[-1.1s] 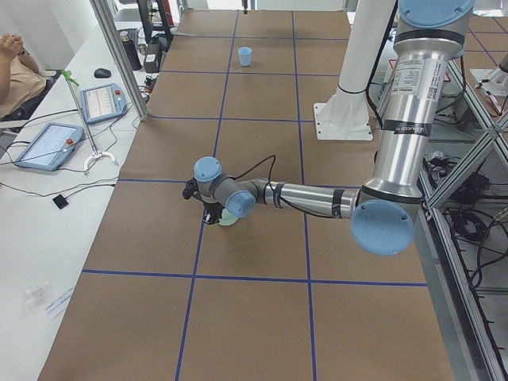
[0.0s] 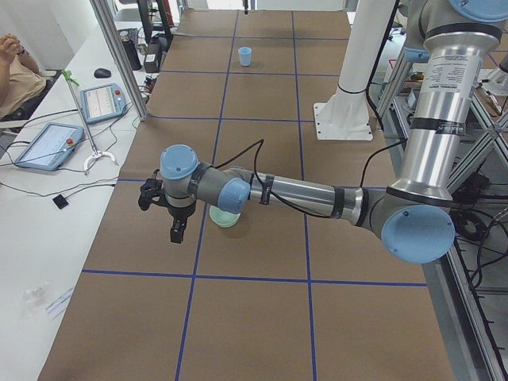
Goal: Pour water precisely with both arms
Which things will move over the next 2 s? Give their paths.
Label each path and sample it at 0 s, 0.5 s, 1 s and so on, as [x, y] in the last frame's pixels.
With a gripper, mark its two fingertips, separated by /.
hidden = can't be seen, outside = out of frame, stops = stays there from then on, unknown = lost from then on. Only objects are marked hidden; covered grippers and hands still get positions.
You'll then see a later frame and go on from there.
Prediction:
robot's left gripper: [179, 241]/[187, 215] [186, 263]/[197, 236] [199, 282]/[209, 254] [210, 291]/[220, 263] [212, 293]/[222, 265]

